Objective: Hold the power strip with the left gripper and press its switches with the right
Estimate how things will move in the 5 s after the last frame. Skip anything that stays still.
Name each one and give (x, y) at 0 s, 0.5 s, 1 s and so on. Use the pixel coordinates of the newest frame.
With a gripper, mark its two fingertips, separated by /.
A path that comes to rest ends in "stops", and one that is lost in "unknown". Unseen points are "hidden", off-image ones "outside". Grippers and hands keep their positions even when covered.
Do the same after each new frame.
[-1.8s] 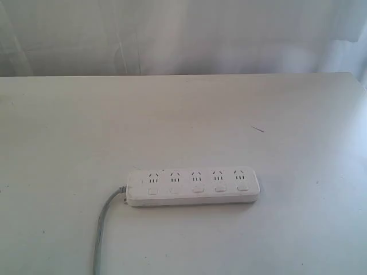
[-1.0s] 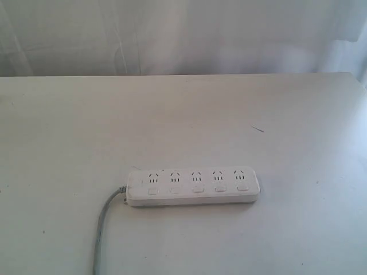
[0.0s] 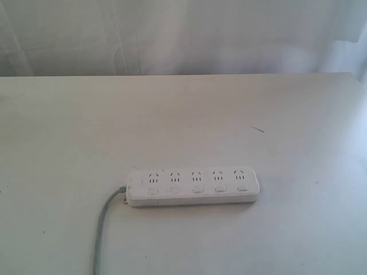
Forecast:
robot's left gripper: outside outside outside (0, 49)/(1, 49) outside outside outside (14, 81)/(15, 82) outside outside (85, 84)/(88, 87)

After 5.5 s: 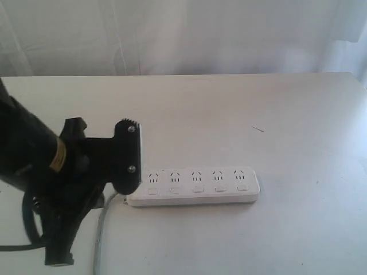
robot's left gripper: (126, 157)/(126, 160) (153, 148)/(153, 150) (173, 142)/(173, 145) (179, 115)/(187, 161) (170, 126)/(177, 168) (168, 120)/(175, 163) (164, 118)/(173, 168) (168, 118)/(172, 168) (178, 127)/(180, 174) (172, 132)/(175, 177) (171, 138)/(172, 183)

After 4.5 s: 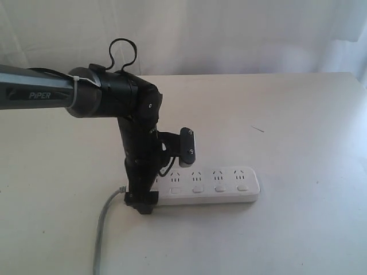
white power strip: (193, 186) (193, 186) (194, 187) (196, 183) (201, 175) (204, 187) (203, 209) (203, 213) (207, 205) (209, 202) (209, 202)
robot's left gripper: (171, 132)/(175, 177) (171, 138)/(172, 183) (170, 143)/(171, 179) (170, 137)/(171, 173) (180, 121)/(187, 157) (174, 139)/(174, 175) (175, 147)/(164, 183) (180, 142)/(177, 179) stops

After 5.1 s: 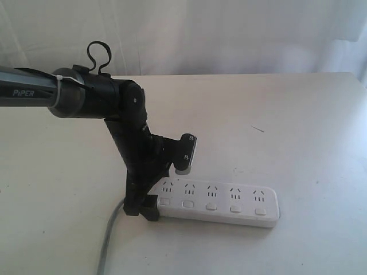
white power strip: (209, 202) (209, 202) (209, 202) (209, 202) (208, 201) (206, 195) (205, 194) (204, 193) (202, 194) stops
robot's left gripper: (179, 144)/(176, 181) (180, 144)/(176, 181) (180, 144)/(176, 181) (180, 144)/(176, 181) (179, 144)/(176, 181) (174, 144)/(176, 180) (172, 144)/(176, 180) (171, 145)/(175, 181) stops
robot's right gripper: outside outside (250, 121)/(250, 121) (224, 194)/(225, 194) (209, 213)/(209, 213) (208, 193)/(208, 193) (212, 192)/(212, 192) (204, 187)/(205, 187) (207, 193)/(207, 193) (201, 186)/(201, 186) (195, 190)/(195, 190)

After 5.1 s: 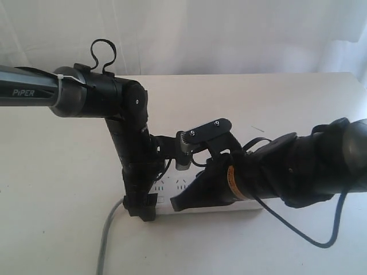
white power strip: (200, 194) (198, 196) (198, 196) (198, 196) (198, 196) (198, 196) (197, 198) (196, 202) stops
robot's left gripper: (169, 146)/(173, 182) (168, 148)/(170, 184) (168, 148)/(170, 184) (168, 148)/(170, 184) (168, 148)/(170, 184) (168, 148)/(170, 184) (167, 151)/(167, 188) stops
robot's right gripper: (194, 187)/(194, 186) (202, 188)/(202, 188) (200, 201)/(200, 200) (200, 199)/(200, 199) (206, 168)/(206, 168) (223, 187)/(223, 187) (218, 201)/(218, 201) (223, 201)/(224, 201) (226, 187)/(226, 187) (218, 191)/(218, 191) (217, 206)/(217, 206)

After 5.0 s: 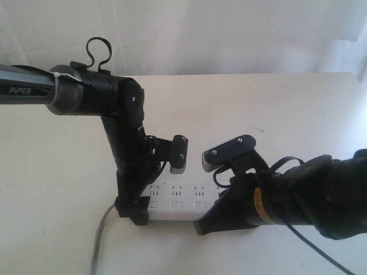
robot's right gripper: (217, 206)/(217, 206) (225, 199)/(226, 199) (223, 201)/(223, 201) (223, 202)/(223, 202) (221, 206)/(221, 206) (226, 153)/(226, 153) (251, 185)/(251, 185) (247, 200)/(247, 200) (243, 202)/(243, 202) (243, 200)/(243, 200) (244, 204)/(244, 204)

